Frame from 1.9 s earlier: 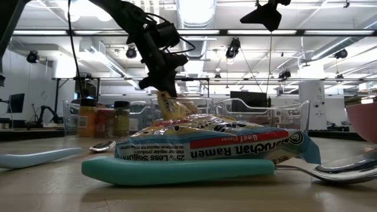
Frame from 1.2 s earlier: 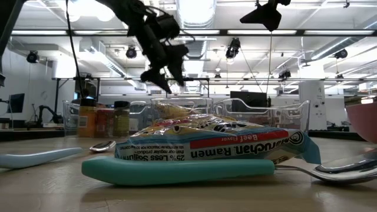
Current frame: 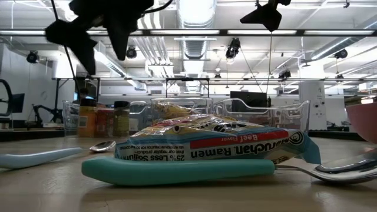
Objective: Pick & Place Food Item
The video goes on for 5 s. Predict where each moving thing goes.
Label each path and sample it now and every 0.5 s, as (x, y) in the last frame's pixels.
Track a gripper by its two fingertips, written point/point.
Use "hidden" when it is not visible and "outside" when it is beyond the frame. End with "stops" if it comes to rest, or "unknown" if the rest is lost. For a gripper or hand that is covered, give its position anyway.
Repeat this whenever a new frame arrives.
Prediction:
spoon with light blue handle: (51, 155) (51, 155) (51, 155) (51, 155) (47, 153) (59, 143) (92, 119) (159, 71) (198, 34) (207, 17) (208, 13)
robot's left gripper: (95, 74)/(123, 60) (78, 100)/(105, 86) (66, 140)/(96, 131) (57, 157)/(87, 152) (58, 162)/(67, 162) (64, 159)/(66, 159) (108, 121)/(110, 120) (170, 71)/(171, 70) (201, 32)/(202, 30) (207, 15)/(207, 13) (207, 9)/(208, 7)
robot's right gripper: outside/(241, 21) outside/(241, 21) outside/(241, 22) outside/(241, 22) outside/(241, 22) outside/(241, 22) outside/(243, 19) outside/(245, 22) outside/(237, 29) (210, 2)/(215, 31) (199, 5)/(205, 30)

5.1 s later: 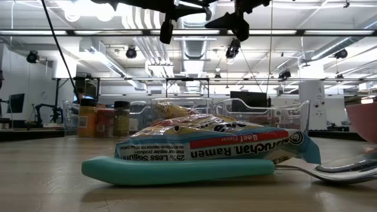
spoon with light blue handle: (208, 12) (210, 16) (210, 16) (227, 35) (244, 54) (250, 78) (253, 104) hidden hidden hidden hidden
robot's left gripper: (207, 8)/(208, 6) (207, 8)/(208, 6) (206, 13)/outside (200, 13)/outside (185, 20)/outside (185, 22)/(191, 2) (183, 18)/outside (177, 14)/outside (176, 16)/outside stops
robot's right gripper: (200, 5)/(205, 27) (204, 16)/(204, 18) (205, 16)/(205, 18) (217, 19)/(218, 21) (243, 49)/(243, 50) (253, 85)/(253, 85) (257, 108)/(257, 108) (266, 126)/(266, 126) (268, 135)/(268, 135) stops

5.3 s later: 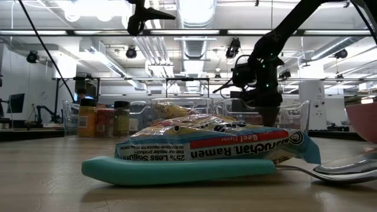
blue and yellow beef ramen packet: (216, 143) (216, 143) (216, 143) (216, 143) (216, 143) (216, 143) (211, 142) (220, 132) (224, 134) (230, 126) (233, 104)
robot's left gripper: (175, 18)/outside (171, 23)/(178, 4) (160, 33)/(169, 15) (155, 36)/(162, 19) (136, 49)/(141, 33) (124, 56)/(125, 43) (120, 59)/(120, 47) (118, 61)/(117, 49) stops
robot's right gripper: (268, 133)/(267, 134) (260, 93)/(262, 98) (276, 56)/(274, 71) (273, 50)/(272, 70) (244, 53)/(242, 74) (227, 84)/(224, 103) (240, 127)/(235, 139) (241, 137)/(241, 139) (242, 135)/(241, 135) (246, 100)/(246, 100) (242, 69)/(242, 69)

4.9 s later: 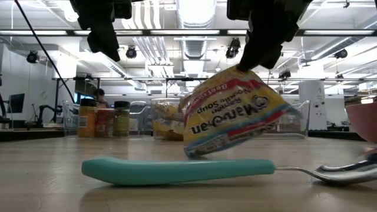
blue and yellow beef ramen packet: (236, 111) (223, 78) (215, 60) (208, 51) (198, 54) (184, 70) (177, 84) (178, 102) (182, 109) (184, 112) (184, 113)
robot's left gripper: (118, 61)/(117, 49) (120, 61)/(120, 50) (150, 40)/(153, 26) (155, 37)/(159, 23) (159, 33)/(164, 18) (156, 40)/(163, 25) (166, 32)/(172, 15) (166, 6)/outside (166, 0)/outside (164, 6)/outside (164, 5)/outside
robot's right gripper: (242, 71)/(242, 72) (233, 51)/(233, 51) (225, 21)/(225, 21) (217, 24)/(218, 24) (208, 34)/(208, 35) (197, 51)/(197, 51) (184, 67)/(184, 67) (191, 86)/(191, 87) (197, 100)/(197, 100) stops

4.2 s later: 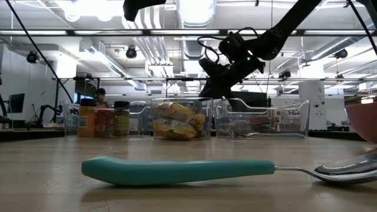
robot's left gripper: (166, 1)/outside (164, 5)/outside (164, 5)/outside (164, 6)/outside (164, 5)/outside (164, 6)/outside (160, 11)/outside (145, 24)/(144, 7) (134, 31)/(131, 15) (131, 34)/(128, 18) (130, 35)/(127, 20)
robot's right gripper: (197, 100)/(197, 101) (197, 100)/(197, 100) (196, 100)/(197, 100) (194, 99)/(195, 99) (191, 94)/(198, 102) (195, 81)/(200, 88) (218, 53)/(215, 63) (240, 29)/(231, 42) (239, 44)/(220, 58) (266, 68)/(234, 83) (314, 120)/(266, 118)

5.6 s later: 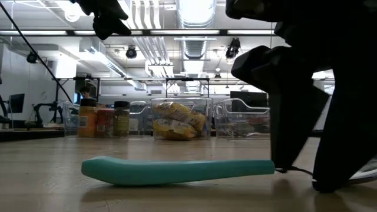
spoon with teal handle: (236, 170) (233, 168) (239, 166) (252, 138) (266, 110) (262, 38) (254, 35) (253, 49) (262, 68) (263, 85) (264, 102)
robot's left gripper: (130, 35)/(127, 20) (130, 35)/(127, 20) (130, 35)/(127, 20) (130, 35)/(127, 20) (127, 38)/(124, 24) (138, 23)/(136, 5) (139, 22)/(136, 4) (140, 25)/(140, 9) (139, 30)/(141, 14) stops
robot's right gripper: (313, 187)/(276, 171) (292, 182)/(290, 181) (294, 175)/(293, 175) (292, 159)/(291, 159) (294, 120)/(293, 120) (268, 45)/(267, 46) (261, 41)/(261, 41) (258, 52)/(258, 52) (268, 70)/(268, 70) (267, 89)/(267, 89) (271, 105)/(271, 105)

